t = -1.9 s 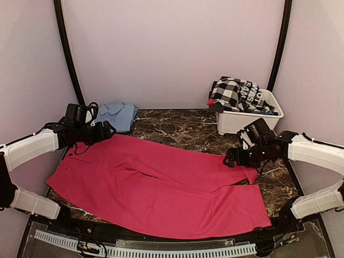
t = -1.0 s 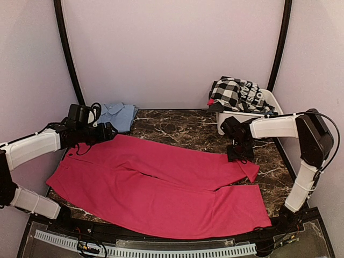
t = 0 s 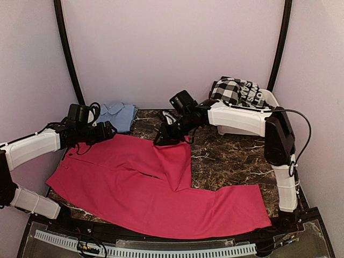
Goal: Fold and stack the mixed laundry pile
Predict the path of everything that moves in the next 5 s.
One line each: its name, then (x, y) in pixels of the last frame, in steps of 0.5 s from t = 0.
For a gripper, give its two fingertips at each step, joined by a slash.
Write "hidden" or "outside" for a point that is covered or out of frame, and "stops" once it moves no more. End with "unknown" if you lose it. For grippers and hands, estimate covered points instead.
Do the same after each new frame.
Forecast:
red trousers: (150, 187) (150, 187) (150, 187) (150, 187) (151, 186) (154, 186) (158, 186) (160, 186) (160, 186) (160, 185) (157, 184)
robot's left gripper: (103, 136)/(116, 131) (103, 134)/(116, 128) (104, 135)/(117, 129) (104, 135)/(117, 129) (105, 135)/(117, 129) (105, 136)/(118, 130) (103, 140)/(116, 134) (101, 144)/(114, 137) (94, 151)/(102, 145) (81, 153)/(88, 145) (98, 146)/(108, 138)
robot's right gripper: (155, 144)/(159, 144) (183, 126)/(191, 128) (173, 134)/(183, 132) (173, 149)/(180, 146) (186, 145)/(188, 145) (207, 148)/(208, 147) (254, 152)/(255, 152) (271, 151)/(273, 152) (254, 135)/(269, 144) (223, 164)/(235, 165) (217, 170)/(229, 171)

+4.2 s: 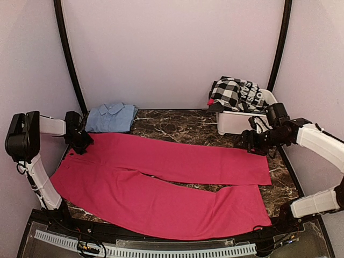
red trousers: (161, 185) (159, 185) (156, 184) (155, 184) (154, 183) (154, 181) (160, 174) (164, 170) stops
robot's left gripper: (86, 151)/(92, 144) (88, 145)/(99, 136) (101, 151)/(110, 145) (116, 141)/(128, 137) (152, 175)/(160, 177) (143, 183)/(152, 185) (152, 175)/(160, 177) (142, 168)/(156, 167) (77, 185)/(86, 169) (66, 184)/(79, 166) (61, 187)/(70, 169)
robot's right gripper: (234, 146)/(247, 150) (217, 172)/(230, 172) (216, 160)/(228, 162) (213, 162)/(224, 162) (218, 198)/(225, 198) (215, 191)/(220, 191) (229, 174)/(234, 176) (236, 159)/(246, 163) (184, 179)/(192, 172) (160, 200)/(163, 189) (162, 214)/(162, 203)

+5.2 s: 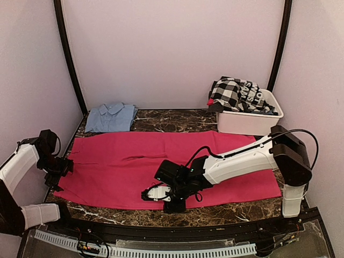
red trousers: (163, 170) (164, 170) (164, 170) (165, 170) (165, 169) (168, 164) (168, 169) (160, 167) (160, 167) (163, 169) (168, 178)
robot's left gripper: (63, 190)/(72, 172) (63, 200)/(68, 181) (60, 207)/(65, 190) (64, 207)/(68, 193) (65, 192)/(66, 191) (55, 176)/(55, 175) (46, 170)/(46, 169) (49, 160)/(49, 160) (61, 146)/(63, 142) (83, 154)/(94, 145) (93, 161)/(104, 154)
robot's right gripper: (166, 213)/(165, 203) (165, 206)/(165, 206) (165, 207)/(165, 206) (165, 206)/(165, 206) (163, 202)/(163, 201) (160, 183)/(160, 182) (158, 192)/(158, 191) (153, 148)/(153, 148) (154, 139)/(154, 138) (159, 153)/(159, 152) (163, 170)/(163, 170)

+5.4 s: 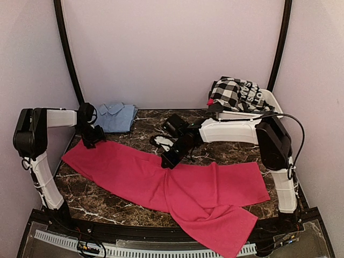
red trousers: (172, 187) (170, 180) (168, 173) (160, 171) (160, 171) (160, 171) (158, 170) (157, 168) (157, 163) stops
robot's left gripper: (96, 146)/(106, 141) (101, 139)/(112, 133) (94, 150)/(102, 145) (105, 135)/(117, 131) (124, 146)/(137, 143) (126, 146)/(138, 143) (125, 146)/(138, 142) (124, 146)/(137, 142) (118, 143)/(131, 139) (118, 137)/(131, 136) (124, 132)/(136, 136)
robot's right gripper: (163, 167)/(163, 167) (161, 149)/(162, 148) (177, 152)/(187, 147) (209, 156)/(219, 154) (199, 230)/(202, 219) (204, 250)/(206, 240) (201, 242)/(202, 239) (210, 186)/(211, 185) (242, 141)/(243, 140) (248, 147)/(248, 146) (247, 150)/(248, 149)

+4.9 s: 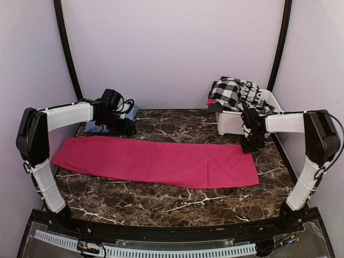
red trousers: (157, 163) (157, 163) (157, 163) (157, 163) (157, 163) (157, 163) (157, 163) (157, 161) (156, 158) (157, 155) (160, 154)
robot's left gripper: (124, 130)/(136, 133) (128, 142)/(135, 150) (133, 132)/(136, 139) (135, 140)/(137, 145) (135, 143)/(136, 146) (134, 145)/(136, 148) (135, 147)/(135, 147) (131, 138)/(131, 138) (130, 132)/(130, 132) stops
robot's right gripper: (248, 150)/(249, 150) (246, 151)/(247, 151) (246, 151)/(247, 150) (246, 151)/(247, 151) (246, 151)/(247, 150) (246, 151)/(247, 151) (246, 149)/(247, 149) (248, 144)/(249, 144) (247, 142)/(247, 142) (247, 139)/(247, 139) (248, 132)/(249, 132)

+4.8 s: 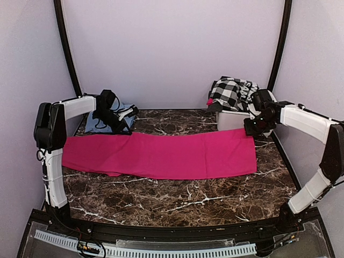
red trousers: (160, 154) (160, 152) (155, 155) (154, 156) (154, 156) (154, 156) (154, 156) (154, 156) (154, 157) (155, 159) (169, 160)
robot's left gripper: (131, 134)/(131, 134) (128, 129)/(128, 129) (126, 125)/(128, 129) (128, 123)/(136, 130) (131, 153)/(141, 155) (132, 156)/(142, 158) (132, 156)/(142, 158) (132, 156)/(142, 158) (132, 156)/(142, 158) (126, 141)/(143, 144) (111, 131)/(129, 127)
robot's right gripper: (249, 131)/(249, 131) (248, 130)/(249, 130) (241, 135)/(245, 134) (238, 138)/(246, 137) (229, 156)/(236, 155) (248, 151)/(253, 153) (251, 162)/(255, 164) (251, 163)/(251, 164) (255, 159)/(256, 159) (257, 167)/(258, 168) (279, 159)/(282, 164)

